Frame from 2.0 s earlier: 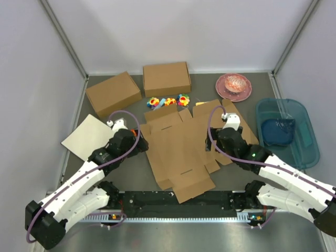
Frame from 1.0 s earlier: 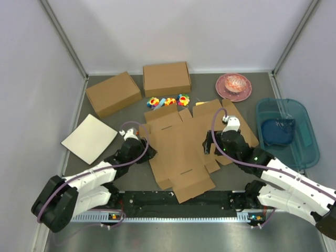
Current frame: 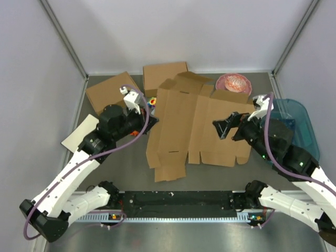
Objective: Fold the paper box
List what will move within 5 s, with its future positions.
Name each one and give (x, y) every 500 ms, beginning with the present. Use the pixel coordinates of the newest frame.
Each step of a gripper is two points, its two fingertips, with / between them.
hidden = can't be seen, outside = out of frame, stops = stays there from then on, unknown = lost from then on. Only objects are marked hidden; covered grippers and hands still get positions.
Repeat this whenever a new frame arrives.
flat brown cardboard box blank: (194, 125) (197, 139) (195, 145) (195, 145) (195, 145) (196, 145) (197, 143) (198, 140) (202, 123) (199, 115) (199, 115)
robot's left gripper: (158, 119)/(158, 119) (161, 116)/(161, 116) (142, 105)/(156, 102) (133, 160)/(142, 150) (137, 173)/(145, 162) (142, 171)/(150, 161) (138, 162)/(146, 153) (143, 149)/(145, 148) (161, 107)/(161, 107) (148, 96)/(154, 92) (145, 130)/(156, 124)
robot's right gripper: (213, 121)/(232, 118) (214, 130)/(232, 126) (214, 135)/(231, 130) (209, 139)/(227, 135) (206, 141)/(223, 138) (203, 142)/(221, 140) (204, 142)/(221, 140) (205, 143)/(222, 140) (209, 134)/(226, 130) (214, 136)/(231, 132) (210, 137)/(228, 133)

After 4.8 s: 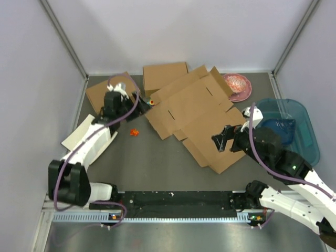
flat brown cardboard box blank: (199, 115) (199, 115) (200, 115) (190, 94) (184, 107) (190, 116) (199, 123) (193, 130) (191, 132) (190, 133) (188, 136)
robot's left gripper: (140, 113)/(151, 107) (150, 136)/(159, 128) (163, 125)/(163, 125) (162, 99)/(162, 99) (160, 104)/(160, 104) (173, 115)/(173, 115) (159, 109)/(159, 109) (141, 106)/(148, 105) (151, 124)/(160, 124) (141, 140)/(148, 138) (140, 145)/(148, 143)
robot's right gripper: (212, 136)/(231, 132) (209, 137)/(227, 133) (209, 137)/(227, 132) (218, 124)/(238, 120) (231, 121)/(249, 116) (234, 124)/(252, 119) (230, 130)/(247, 125) (220, 142)/(238, 138) (221, 139)/(241, 143) (217, 139)/(233, 145) (219, 152)/(220, 153)

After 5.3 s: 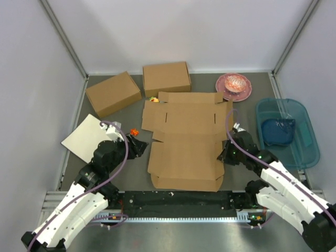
flat brown cardboard box blank: (187, 139) (180, 158) (177, 163) (177, 163) (177, 163) (185, 162) (190, 152) (191, 159) (192, 165) stops
robot's left gripper: (139, 144)/(147, 143) (137, 144)/(146, 142) (124, 140)/(139, 134) (123, 142)/(136, 135) (125, 145)/(137, 139) (140, 140)/(141, 139) (151, 129)/(151, 129) (150, 137)/(150, 137) (153, 140)/(153, 140) stops
robot's right gripper: (218, 158)/(218, 158) (210, 179)/(214, 180) (203, 150)/(217, 152) (200, 142)/(215, 140) (203, 142)/(217, 140) (203, 142)/(218, 139) (204, 132)/(220, 128) (201, 129)/(217, 122) (187, 120)/(200, 108) (184, 118)/(194, 107) (186, 114)/(188, 112)

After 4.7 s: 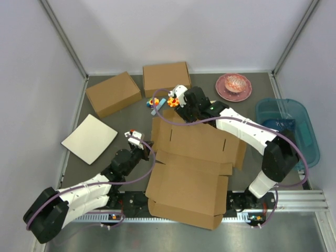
flat brown cardboard box blank: (192, 165) (191, 169) (187, 173) (184, 175) (185, 175) (186, 176) (185, 176) (185, 176) (185, 177) stops
robot's left gripper: (153, 142)/(153, 142) (151, 141)/(151, 141) (143, 131)/(158, 135) (139, 124)/(157, 128) (143, 117)/(159, 122) (158, 117)/(171, 128) (167, 113)/(177, 123) (174, 121)/(177, 126) (176, 125)/(176, 125) stops
robot's right gripper: (184, 117)/(191, 110) (187, 119)/(187, 118) (193, 125)/(194, 125) (195, 129)/(195, 129) (194, 127)/(194, 127) (192, 128)/(192, 128) (191, 128)/(191, 128) (190, 127)/(190, 127) (189, 129)/(191, 127) (187, 129)/(191, 124) (186, 132)/(189, 128)

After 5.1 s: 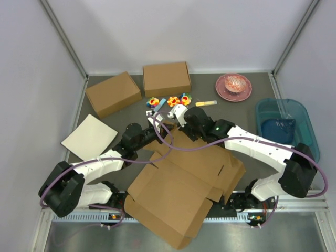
flat brown cardboard box blank: (185, 179) (185, 173) (191, 168) (195, 168) (196, 166) (196, 167) stops
robot's left gripper: (173, 126)/(173, 126) (167, 119)/(176, 125) (147, 122)/(163, 125) (144, 125)/(160, 124) (150, 124)/(165, 124) (159, 134)/(167, 134) (167, 143)/(168, 143) (172, 138)/(173, 137) (168, 137)/(172, 136) (169, 139)/(177, 138) (180, 142)/(181, 142)
robot's right gripper: (187, 132)/(189, 130) (193, 125)/(193, 124) (197, 124)/(197, 124) (198, 122)/(198, 122) (201, 122)/(201, 122) (201, 125)/(201, 124) stops

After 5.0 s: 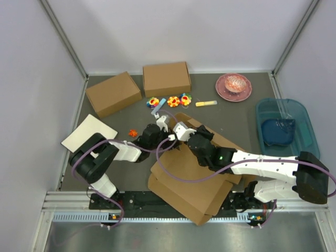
robot's left gripper: (181, 142)/(182, 142) (183, 148)/(188, 150) (166, 141)/(176, 145) (151, 134)/(165, 136) (164, 129)/(173, 131) (170, 126)/(172, 127) (163, 133)/(174, 136) (162, 137)/(171, 139) (168, 136)/(168, 136) (172, 138)/(172, 138) (172, 142)/(172, 142)
robot's right gripper: (202, 125)/(202, 125) (202, 127)/(203, 127) (198, 128)/(198, 128) (199, 128)/(199, 128) (199, 128)/(199, 128) (200, 128)/(200, 127) (200, 128)/(200, 128) (200, 128)/(200, 128) (201, 128)/(201, 128) (204, 128)/(204, 128) (202, 134)/(202, 134)

